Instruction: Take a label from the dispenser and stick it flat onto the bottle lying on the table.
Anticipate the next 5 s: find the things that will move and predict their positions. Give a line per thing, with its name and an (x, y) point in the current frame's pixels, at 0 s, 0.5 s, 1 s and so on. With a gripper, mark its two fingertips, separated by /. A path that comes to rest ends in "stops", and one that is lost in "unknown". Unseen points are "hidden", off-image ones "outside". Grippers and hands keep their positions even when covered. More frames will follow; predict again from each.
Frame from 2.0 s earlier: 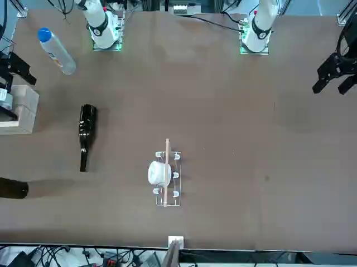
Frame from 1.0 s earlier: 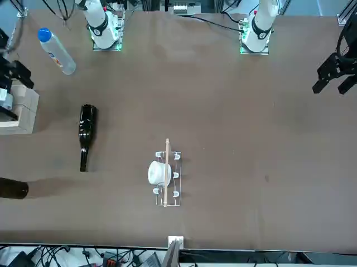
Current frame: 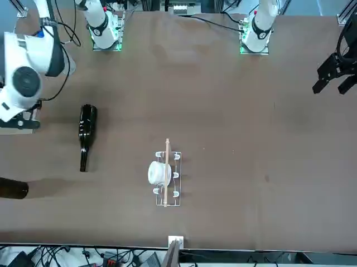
left gripper: (38, 108)/(17, 107) (10, 96)/(3, 106) (5, 91)/(2, 101) (4, 90)/(1, 99) (3, 90)/(1, 98) (2, 92)/(1, 97) (2, 93)/(1, 96) (2, 94)/(1, 96) stops

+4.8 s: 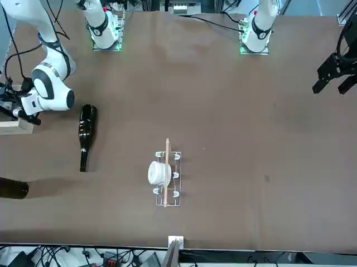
white printed label: hidden hidden hidden hidden hidden hidden hidden hidden hidden (33, 96) (58, 110)
left gripper: (4, 96)/(3, 98) (3, 95)/(2, 97) (1, 94)/(1, 96) (0, 93)/(0, 95) outside outside outside outside (11, 77)/(9, 78) (37, 91)/(35, 92) (64, 106)/(62, 107)

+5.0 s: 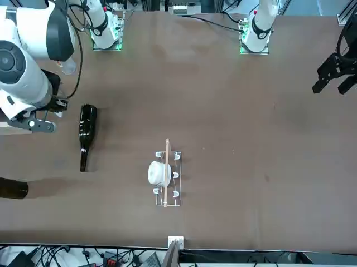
white printed label: (58, 110) (71, 110) (78, 111) (80, 112) (78, 113) (81, 114) hidden hidden hidden hidden hidden
left gripper: (64, 106)/(62, 107) (73, 109)/(72, 111) (78, 112)/(77, 114) (80, 114)/(79, 116) (81, 117)/(80, 118) (84, 115)/(83, 116) (87, 114)/(85, 115) stops

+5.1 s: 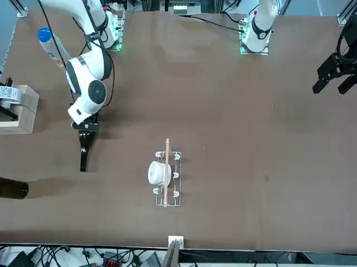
left gripper: (89, 114)/(87, 115) (90, 115)/(88, 115) (93, 116)/(85, 116) (95, 116)/(84, 116) (96, 117)/(81, 117) (93, 118)/(77, 118) (90, 119)/(77, 119) (89, 120)/(81, 120) (88, 120)/(85, 120) (89, 120)/(87, 120) (89, 119)/(88, 119)

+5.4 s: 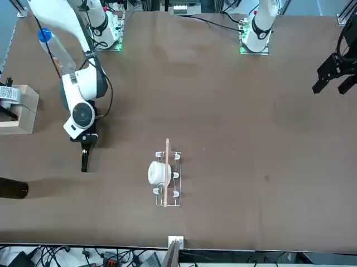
left gripper: (90, 119)/(88, 119) (93, 118)/(91, 118) (93, 115)/(91, 115) (93, 114)/(91, 114) (94, 116)/(93, 116) (95, 117)/(93, 117) (95, 118)/(94, 118) (95, 118)/(94, 118) (96, 121)/(94, 121) (93, 121)/(85, 121) (90, 122)/(76, 122)

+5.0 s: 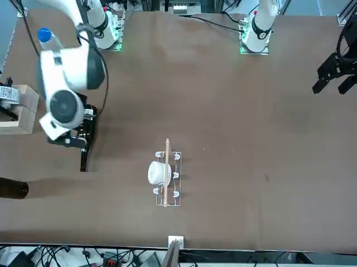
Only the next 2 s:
left gripper: (90, 122)/(76, 122) (71, 109)/(49, 108) (54, 98)/(29, 96) (47, 88)/(23, 86) (51, 81)/(27, 78)

